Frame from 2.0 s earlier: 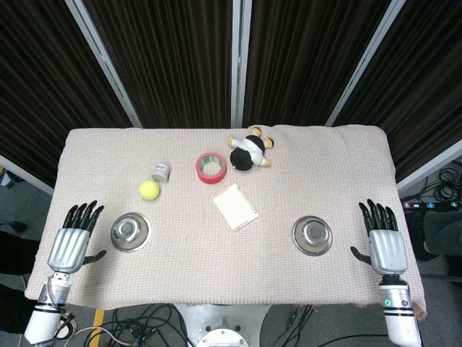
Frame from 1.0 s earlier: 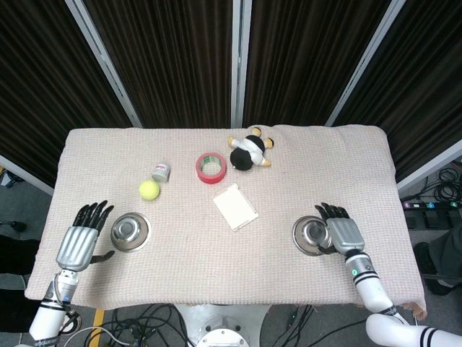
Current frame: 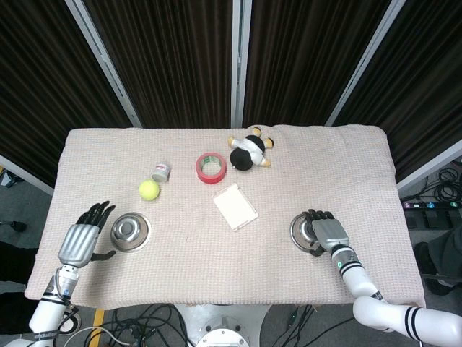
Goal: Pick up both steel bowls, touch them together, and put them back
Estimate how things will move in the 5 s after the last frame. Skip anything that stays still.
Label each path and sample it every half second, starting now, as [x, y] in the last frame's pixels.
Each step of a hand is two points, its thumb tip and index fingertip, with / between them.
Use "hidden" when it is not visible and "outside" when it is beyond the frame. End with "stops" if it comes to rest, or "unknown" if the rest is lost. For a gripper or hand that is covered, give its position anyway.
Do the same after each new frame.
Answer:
steel bowl: [131, 232] [131, 232] [131, 232] [131, 232] [131, 232] [131, 232] [131, 232] [131, 232] [134, 233] [141, 229] [152, 204]
steel bowl: [310, 233] [309, 233] [306, 225] [306, 204] [314, 192] [286, 195] [281, 193] [282, 191] [281, 190] [280, 190] [275, 193]
left robot hand: [115, 252]/[115, 206] [116, 252]/[115, 207] [115, 252]/[115, 207] [124, 249]/[126, 203] [139, 247]/[143, 202] [154, 241]/[162, 197] [141, 246]/[149, 206] [131, 251]/[139, 215] [137, 251]/[144, 217] [144, 246]/[149, 212] [162, 223]/[155, 184]
right robot hand: [310, 251]/[303, 213] [309, 247]/[302, 215] [305, 241]/[302, 208] [301, 221]/[309, 184] [316, 212]/[326, 181] [295, 215]/[297, 181] [288, 213]/[291, 180] [287, 210]/[290, 179] [285, 208]/[289, 178] [286, 207]/[289, 178] [282, 210]/[285, 181]

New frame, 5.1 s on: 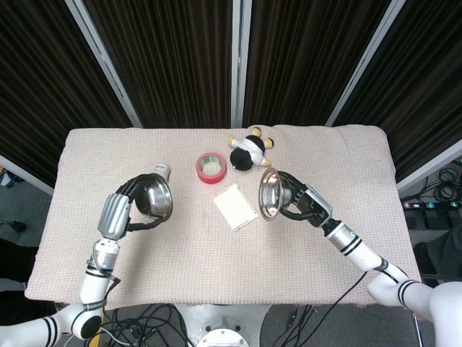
steel bowl: [154, 198] [177, 203] [190, 201] [195, 198] [189, 193] [190, 193] [159, 192] [144, 205] [146, 221] [147, 225] [145, 226]
steel bowl: [274, 194] [258, 196] [234, 196] [213, 194] [212, 191] [214, 189] [242, 187] [285, 200] [323, 217] [321, 226] [317, 228]
left robot hand: [166, 218]/[157, 178] [184, 225]/[179, 180] [196, 224]/[192, 178] [201, 220]/[195, 174] [198, 216]/[189, 170] [198, 215]/[190, 170] [168, 213]/[160, 171] [150, 225]/[148, 188] [142, 240]/[151, 208] [143, 241]/[156, 211] [140, 242]/[157, 210]
right robot hand: [281, 210]/[284, 181] [266, 211]/[269, 182] [242, 211]/[244, 182] [221, 208]/[222, 180] [221, 206]/[222, 177] [219, 205]/[220, 175] [247, 204]/[241, 172] [288, 216]/[283, 182] [324, 233]/[322, 203] [321, 240]/[320, 210] [318, 245]/[315, 209]

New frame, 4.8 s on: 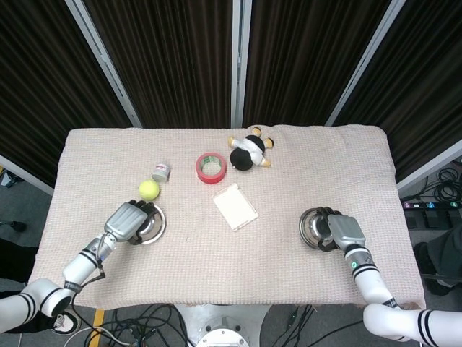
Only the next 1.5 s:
left robot hand: [141, 240]/[155, 210] [139, 245]/[159, 210] [131, 243]/[147, 202] [126, 242]/[138, 197]
right robot hand: [320, 244]/[318, 213] [316, 246]/[312, 204] [323, 245]/[324, 200] [329, 244]/[333, 197]

